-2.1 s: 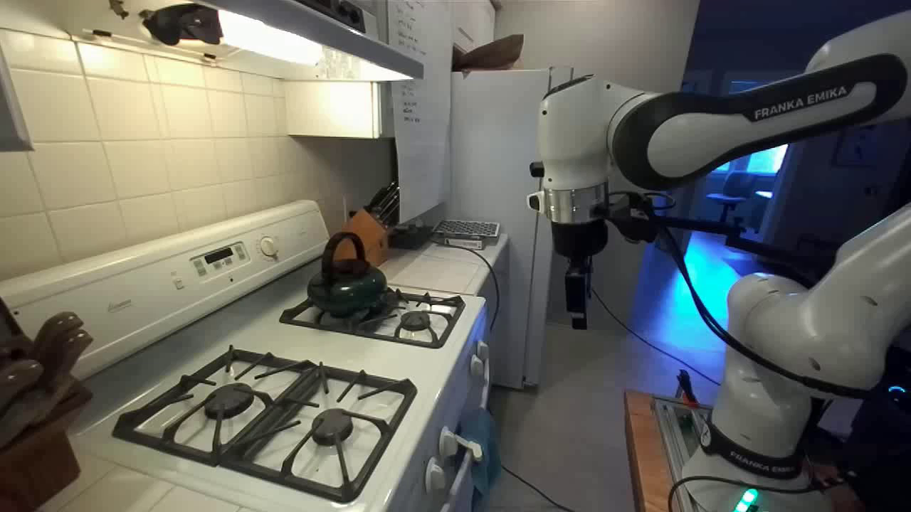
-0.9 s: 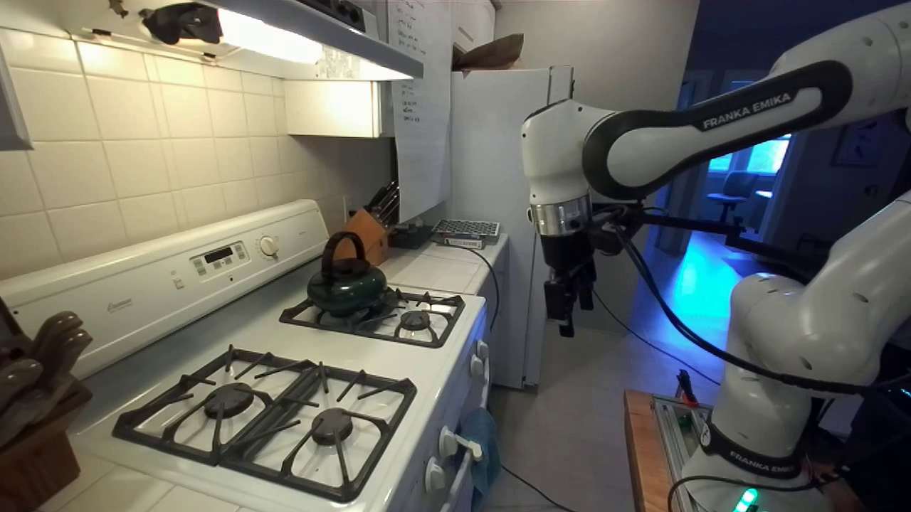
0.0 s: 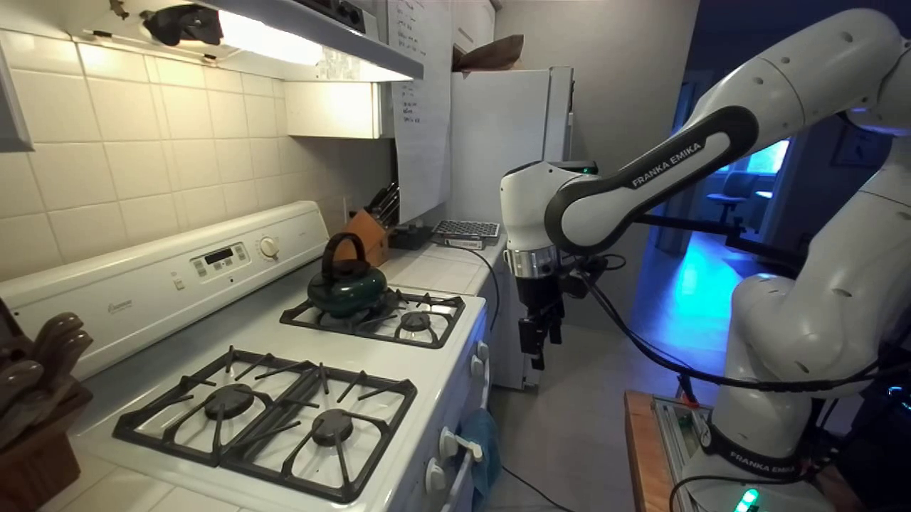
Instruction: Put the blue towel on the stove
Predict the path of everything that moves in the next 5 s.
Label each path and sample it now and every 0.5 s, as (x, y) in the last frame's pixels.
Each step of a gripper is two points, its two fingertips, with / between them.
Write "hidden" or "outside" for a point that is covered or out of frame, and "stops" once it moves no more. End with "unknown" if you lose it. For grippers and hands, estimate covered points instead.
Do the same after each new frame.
gripper: (555, 342)/(538, 366) (552, 341)/(542, 367) (525, 354)/(527, 384) (516, 363)/(516, 393) (510, 358)/(507, 388) (500, 368)/(502, 399) (494, 386)/(504, 415) (500, 391)/(514, 419) (496, 391)/(515, 418) (492, 395)/(515, 421) (485, 401)/(509, 425)

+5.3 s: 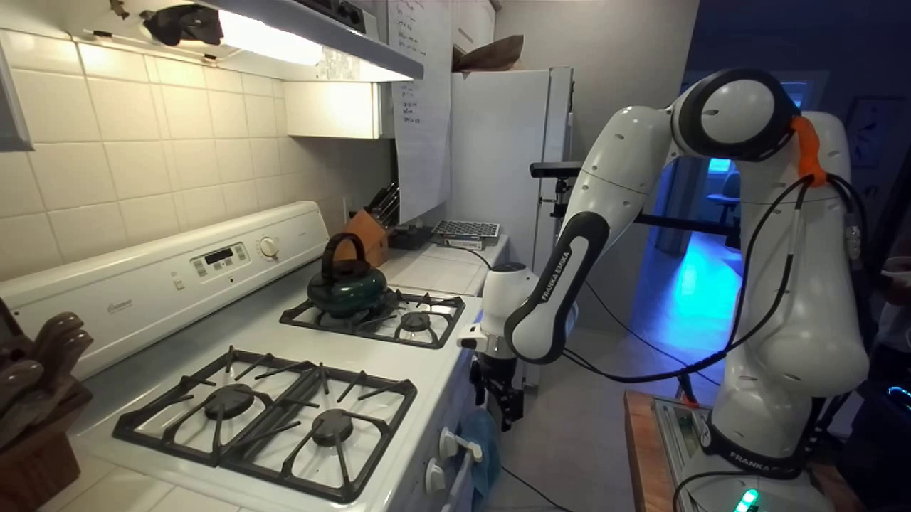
gripper: (481, 403)/(505, 427) (477, 412)/(502, 435) (476, 419)/(501, 442) (476, 424)/(496, 441) (479, 426)/(487, 432) (476, 423)/(495, 439) (477, 419)/(504, 442) (475, 416)/(502, 441) (474, 415)/(499, 442) (472, 418)/(487, 436) (471, 422)/(477, 430)

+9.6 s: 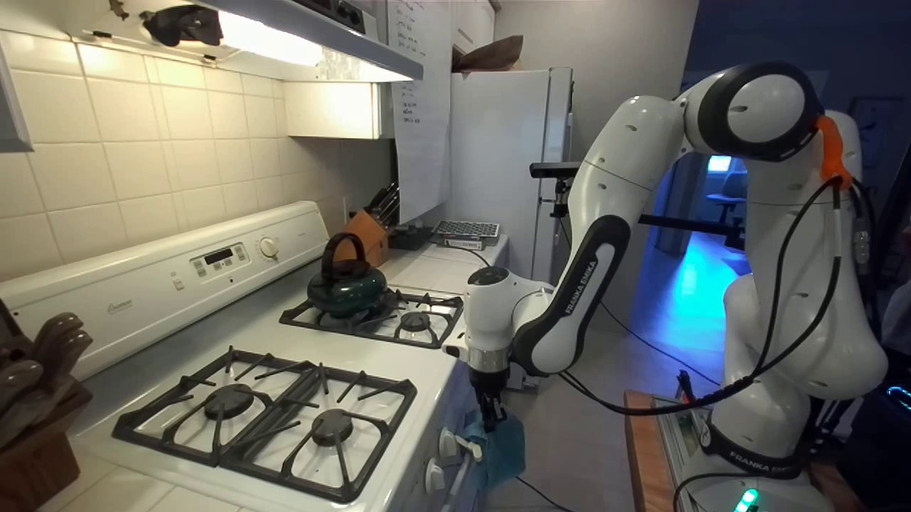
blue towel: (495, 448) (501, 439) (493, 412) (481, 381) (462, 348) (443, 327) (424, 325) (411, 345) (408, 354) stops
gripper: (487, 425)/(488, 428) (491, 411)/(493, 414) (487, 382)/(488, 385) (478, 351)/(479, 354) (464, 311)/(465, 314) (445, 292)/(444, 294) (425, 292)/(425, 294) (414, 295)/(412, 301) (414, 288)/(406, 306) (437, 295)/(422, 313) (461, 289)/(447, 305)

